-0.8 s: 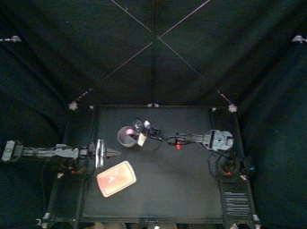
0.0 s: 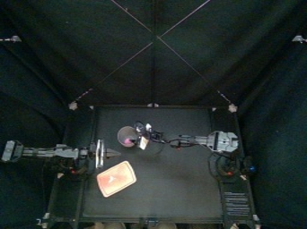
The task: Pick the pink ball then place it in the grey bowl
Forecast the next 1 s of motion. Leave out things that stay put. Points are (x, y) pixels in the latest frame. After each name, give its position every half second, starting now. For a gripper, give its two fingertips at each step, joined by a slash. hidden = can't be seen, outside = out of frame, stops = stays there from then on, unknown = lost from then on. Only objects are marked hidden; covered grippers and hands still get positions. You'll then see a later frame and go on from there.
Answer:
right gripper: (132, 130)/(128, 140) (154, 143)/(153, 155) (166, 148)/(166, 160)

